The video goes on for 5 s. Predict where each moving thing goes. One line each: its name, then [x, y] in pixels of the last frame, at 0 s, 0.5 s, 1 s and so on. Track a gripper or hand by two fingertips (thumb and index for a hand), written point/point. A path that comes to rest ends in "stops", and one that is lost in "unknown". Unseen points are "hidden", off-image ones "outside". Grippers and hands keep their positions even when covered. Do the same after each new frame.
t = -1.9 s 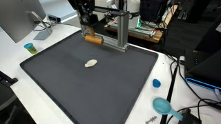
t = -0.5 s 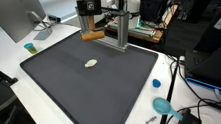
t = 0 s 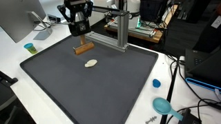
wooden roller with handle: [84, 46] [85, 51] [91, 56] [91, 60] [93, 61] [95, 61] [97, 60] [96, 60] [93, 61] [91, 61] [88, 60]
gripper: [76, 28]/[84, 25] [77, 34]/[85, 31] [87, 43]/[94, 40] [87, 45]/[94, 43] [90, 47]/[97, 44] [95, 49]/[101, 46] [93, 48]/[99, 45] [88, 40]/[95, 37] [88, 46]/[94, 43] [91, 51]/[97, 48] [83, 48]/[90, 45]

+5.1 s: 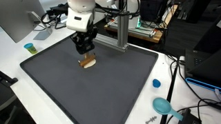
wooden roller with handle: [87, 59] [90, 60] [90, 60] [87, 58] [85, 56] [88, 58] [89, 59] [92, 60] [98, 62] [107, 56] [111, 42]
human hand: outside [213, 4]/[207, 4] [211, 7]/[202, 9] [215, 11]/[205, 13] outside outside [219, 17]/[215, 14] [218, 10]/[213, 10] outside outside outside
gripper: [83, 47]/[89, 44] [85, 48]/[92, 45] [84, 48]/[91, 45] [84, 48]/[90, 45] [81, 48]/[88, 45] [83, 46]/[91, 43] [86, 47]/[93, 45] [89, 48]/[95, 45] [94, 50]/[100, 46] [101, 40]/[109, 36] [105, 18]/[114, 16]

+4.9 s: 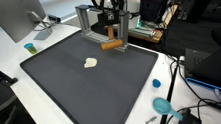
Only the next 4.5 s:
wooden roller with handle: [111, 41] [111, 43] [106, 35] [105, 28] [106, 26] [105, 25] [109, 24] [111, 24] stops
gripper: [105, 18]/[114, 16] [105, 22]/[113, 20] [93, 14]/[100, 14] [100, 6]/[106, 5] [101, 4]/[107, 4] [100, 4]/[106, 4] [103, 4]/[109, 4] [106, 4]/[112, 4] [106, 5]/[114, 5] outside

